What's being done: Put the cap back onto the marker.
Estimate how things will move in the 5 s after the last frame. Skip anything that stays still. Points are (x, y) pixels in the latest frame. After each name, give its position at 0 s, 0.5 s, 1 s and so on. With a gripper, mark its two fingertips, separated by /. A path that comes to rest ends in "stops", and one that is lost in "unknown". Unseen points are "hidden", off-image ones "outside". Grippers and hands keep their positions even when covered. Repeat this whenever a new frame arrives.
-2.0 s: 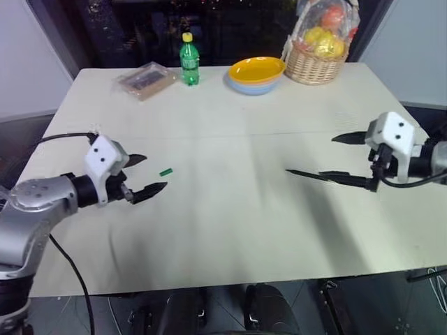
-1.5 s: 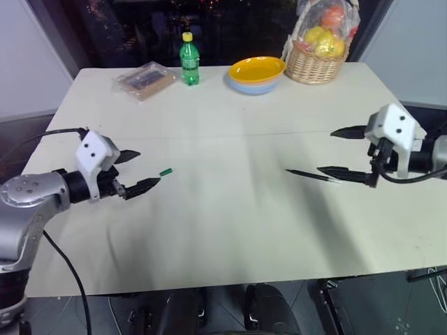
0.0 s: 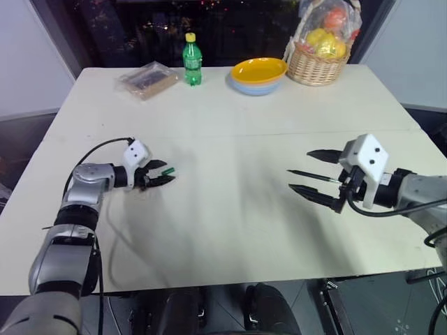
green marker cap: (166, 172) (168, 170) (195, 165) (196, 165) (190, 165) (192, 164) (207, 164) (219, 163) stops
black marker: (314, 176) (314, 176) (314, 176) (314, 176) (313, 176) (308, 175) (293, 166) (277, 158) (267, 158) (262, 162) (258, 163)
left gripper: (168, 164)/(176, 177) (172, 167)/(174, 171) (199, 163)/(200, 167) (200, 163)/(202, 168) (195, 162)/(197, 167) (197, 162)/(198, 167) (211, 161)/(213, 167) (223, 161)/(224, 167) stops
right gripper: (306, 154)/(288, 184) (309, 151)/(291, 183) (317, 153)/(302, 178) (312, 159)/(299, 179) (308, 166)/(299, 182) (299, 171)/(298, 175) (284, 163)/(283, 167) (267, 156)/(267, 161) (257, 156)/(257, 161) (252, 160)/(252, 165) (250, 161)/(250, 166)

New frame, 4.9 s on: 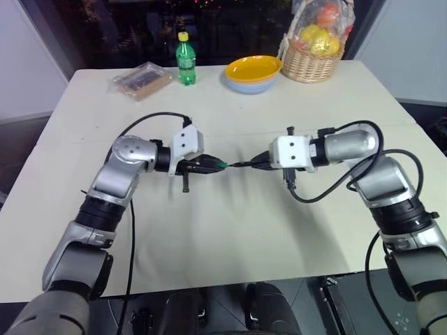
green marker cap: (220, 165) (221, 165) (218, 163) (215, 163) (216, 165) (218, 165) (220, 164) (232, 159) (254, 151) (285, 140) (308, 153)
black marker: (258, 163) (258, 163) (255, 162) (252, 160) (248, 161) (247, 162) (248, 161) (260, 160) (282, 156) (312, 155) (330, 170)
left gripper: (223, 162)/(225, 168) (224, 163)/(226, 169) (222, 161)/(223, 167) (219, 161)/(220, 168) (220, 163)/(221, 169) (222, 163)/(223, 169) (223, 161)/(224, 168) (216, 158)/(221, 169) (206, 151)/(216, 170) (198, 144)/(214, 169) (206, 143)/(220, 169)
right gripper: (250, 161)/(250, 166) (249, 161)/(249, 166) (246, 160)/(246, 165) (243, 159)/(243, 164) (238, 160)/(239, 165) (237, 161)/(238, 166) (238, 160)/(239, 165) (251, 158)/(251, 162) (272, 153)/(272, 157) (303, 149)/(301, 153) (324, 163)/(320, 167)

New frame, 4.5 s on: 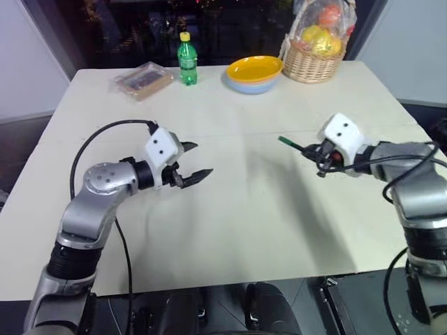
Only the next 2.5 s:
green marker cap: (285, 140) (308, 153) (330, 165) (344, 174) stops
black marker: (312, 155) (330, 170) (348, 184) (359, 195) stops
left gripper: (198, 144)/(214, 169) (206, 143)/(220, 169) (213, 141)/(226, 169) (215, 126)/(227, 157) (217, 109)/(229, 145) (216, 119)/(226, 154)
right gripper: (303, 149)/(301, 153) (324, 163)/(320, 167) (344, 177)/(340, 181) (357, 187)/(352, 191) (360, 187)/(354, 191) (371, 184)/(348, 191)

